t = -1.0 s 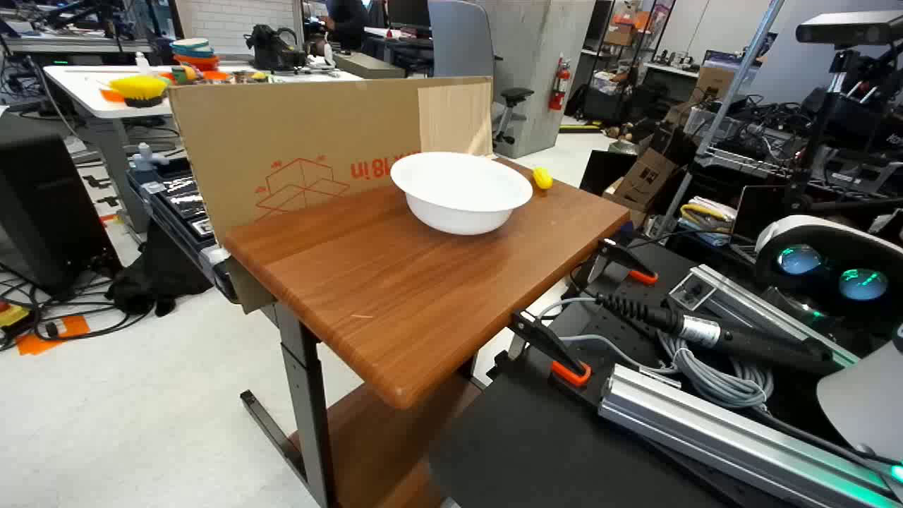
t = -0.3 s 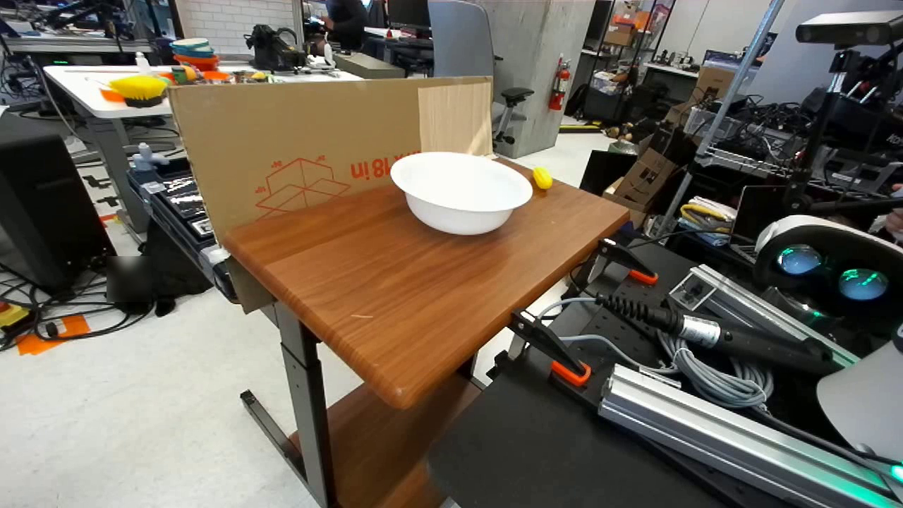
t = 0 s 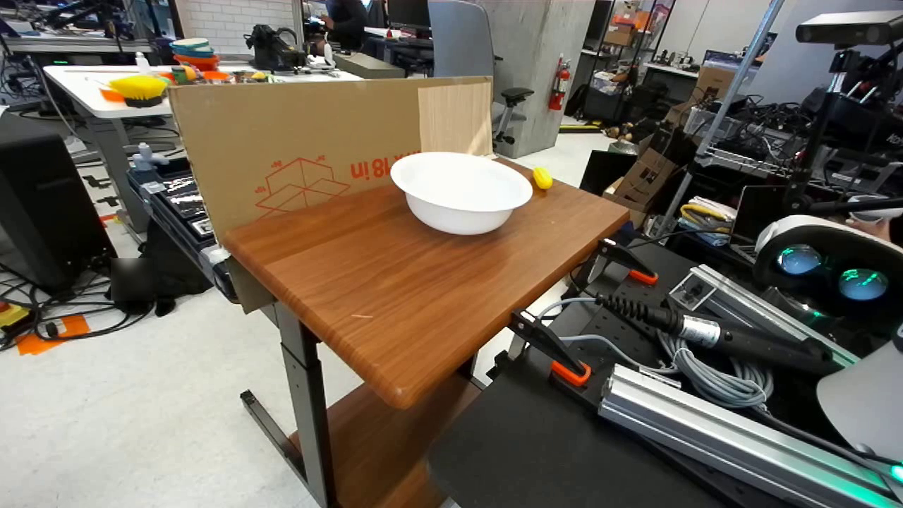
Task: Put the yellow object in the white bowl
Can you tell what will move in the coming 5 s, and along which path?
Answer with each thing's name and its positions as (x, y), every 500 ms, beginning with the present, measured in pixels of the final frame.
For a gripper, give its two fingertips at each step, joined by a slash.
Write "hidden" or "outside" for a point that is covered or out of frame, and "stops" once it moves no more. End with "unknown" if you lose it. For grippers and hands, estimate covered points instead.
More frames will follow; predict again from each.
yellow toy corn: (542, 178) (542, 178) (542, 178) (542, 178) (542, 178) (542, 178) (542, 178) (542, 178) (542, 178) (533, 172) (527, 148)
gripper: outside outside (663, 13)/outside (643, 44)/(597, 23) (603, 103)/(560, 91) (573, 133)/(531, 125) (557, 146)/(514, 140) (566, 159)/(525, 158) (556, 177)/(516, 178) (541, 179)/(523, 180) (532, 151)/(518, 151)

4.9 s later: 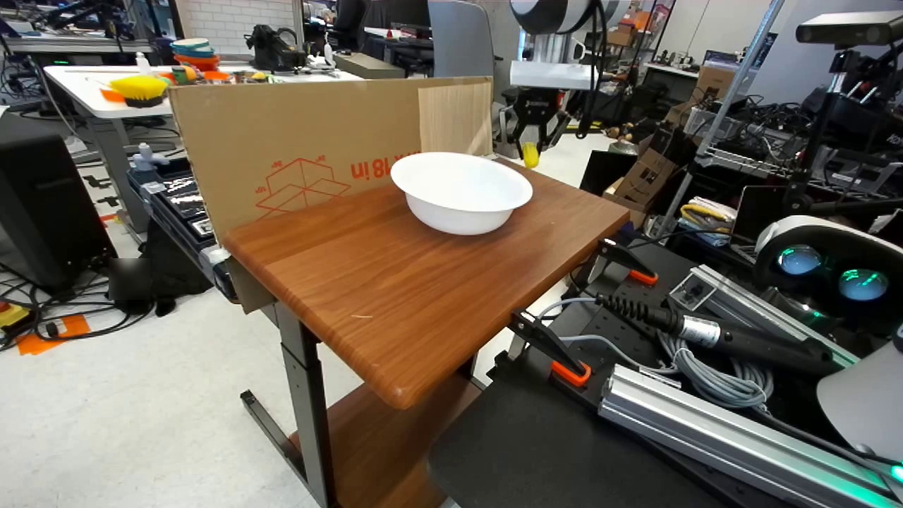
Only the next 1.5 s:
yellow toy corn: (531, 154) (516, 131) (488, 140) (474, 175)
gripper: (535, 162)/(522, 162) (516, 139)/(501, 138) (478, 149)/(463, 148) (474, 171)/(460, 171)

